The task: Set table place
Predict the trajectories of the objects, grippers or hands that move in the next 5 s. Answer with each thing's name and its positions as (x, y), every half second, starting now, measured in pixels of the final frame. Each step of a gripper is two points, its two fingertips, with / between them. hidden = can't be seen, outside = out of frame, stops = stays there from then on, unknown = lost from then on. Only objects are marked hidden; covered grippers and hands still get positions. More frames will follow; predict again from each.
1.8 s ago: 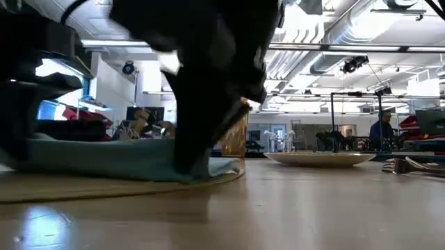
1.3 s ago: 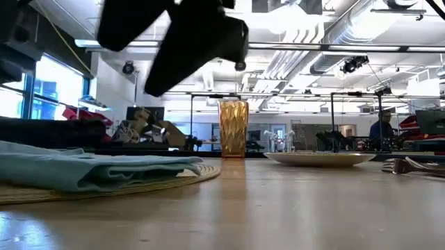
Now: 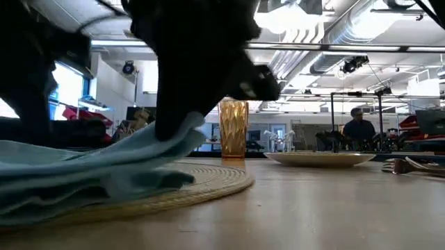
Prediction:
light blue cloth napkin: (87, 175) (78, 145) (74, 139) (80, 189) stops
round woven placemat: (115, 193) (138, 189) (139, 184) (138, 183) (138, 183) (138, 183) (138, 183) (139, 183) (139, 183) (140, 183) (140, 186)
left gripper: (36, 148)/(46, 147) (44, 135)/(53, 133) (58, 104)/(68, 103) (48, 73)/(74, 67) (34, 68)/(60, 60) (38, 66)/(66, 56) (91, 82)/(117, 81) (133, 137)/(153, 136) (137, 147)/(155, 146) (143, 153)/(159, 149) (144, 165)/(155, 161)
right gripper: (159, 139)/(167, 138) (84, 88)/(90, 90) (102, 74)/(107, 78) (142, 78)/(178, 103) (137, 145)/(157, 150) (144, 117)/(152, 119) (259, 51)/(267, 54) outside outside outside outside

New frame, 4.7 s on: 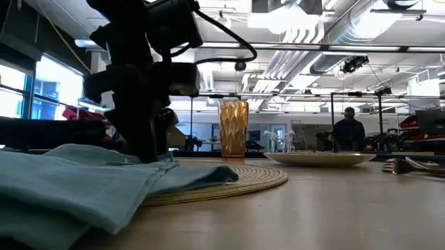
light blue cloth napkin: (84, 189) (78, 187) (98, 152) (111, 126) (92, 135) (74, 145) (59, 156) (51, 162) (47, 163) (50, 163) (63, 122)
round woven placemat: (140, 183) (139, 189) (137, 189) (135, 188) (135, 188) (135, 188) (134, 188) (129, 187) (124, 186) (126, 187) (129, 188)
left gripper: (149, 165)/(163, 158) (141, 166)/(150, 162) (117, 83)/(125, 80) (97, 17)/(105, 14) outside outside outside outside outside outside outside
right gripper: outside outside outside (328, 72)/(335, 76) (244, 86)/(256, 100) (160, 100)/(178, 123) (101, 117)/(122, 142) (73, 142)/(108, 161) (54, 159)/(99, 168) (62, 167)/(86, 171) (88, 106)/(96, 110)

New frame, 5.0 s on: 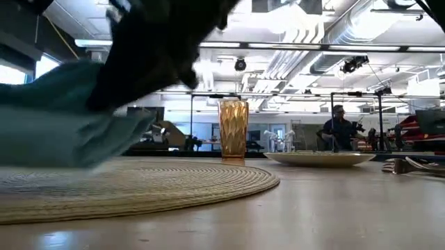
light blue cloth napkin: (63, 122) (117, 97) (83, 122) (60, 143) (53, 158) (50, 163) (54, 153) (57, 143) (81, 151) (108, 175) (97, 182)
round woven placemat: (129, 188) (129, 188) (130, 189) (127, 191) (121, 193) (118, 194) (123, 194) (127, 194) (139, 191) (154, 186) (153, 185)
right gripper: (88, 106)/(96, 110) (179, 67)/(185, 67) (112, 103)/(120, 107) (58, 127)/(70, 135) (22, 132)/(43, 145) (13, 126)/(37, 140) (45, 102)/(63, 111) (77, 78)/(89, 82) (129, 80)/(136, 81) (186, 103)/(194, 106) (234, 101)/(244, 114)

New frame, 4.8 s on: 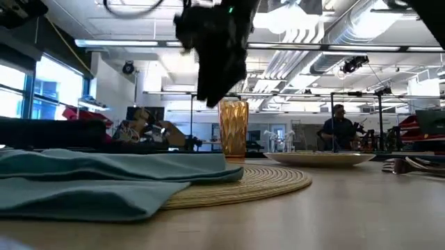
light blue cloth napkin: (97, 182) (97, 182) (89, 171) (81, 161) (77, 154) (77, 154) (78, 154) (81, 141) (86, 125) (81, 141) (69, 157)
left gripper: outside outside outside outside (6, 40)/(15, 35) (4, 39)/(13, 34) (2, 37)/(11, 32) (1, 34)/(7, 29) (0, 30)/(2, 26) outside outside
right gripper: (200, 99)/(211, 107) (286, 103)/(293, 126) (251, 93)/(259, 116) (216, 82)/(224, 107) (185, 82)/(194, 105) (161, 100)/(169, 114) (136, 119)/(144, 124) (133, 82)/(140, 86) (134, 32)/(142, 36) (133, 65)/(141, 69) (88, 100)/(97, 107)

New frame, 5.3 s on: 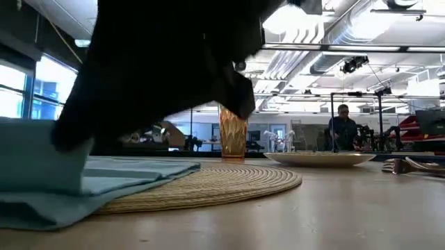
light blue cloth napkin: (63, 175) (69, 181) (73, 184) (73, 184) (71, 178) (63, 188) (58, 187) stops
round woven placemat: (145, 187) (145, 187) (145, 187) (145, 187) (145, 189) (138, 191) (129, 192) (128, 193) stops
right gripper: (54, 142)/(64, 150) (96, 106)/(122, 125) (114, 124)/(144, 138) (129, 170)/(138, 175) (145, 180)/(154, 183) (152, 147)/(160, 150) (104, 169)/(136, 168) (91, 183)/(118, 183) (104, 181)/(119, 183) (113, 178)/(125, 181) (123, 176)/(132, 178)

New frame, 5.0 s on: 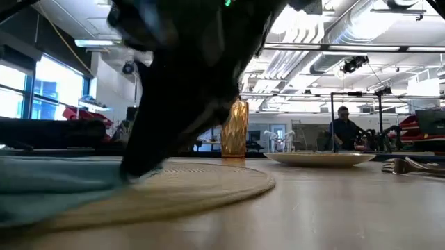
light blue cloth napkin: (59, 185) (54, 175) (54, 176) (56, 179) (56, 179) (56, 179) (47, 131) (50, 120) (52, 116) (54, 144) (55, 173)
right gripper: (123, 176)/(132, 178) (89, 132)/(100, 146) (63, 125)/(89, 144) (0, 108)/(9, 117) (0, 184)/(0, 194) (0, 187)/(0, 194) outside outside outside outside (0, 118)/(0, 125)

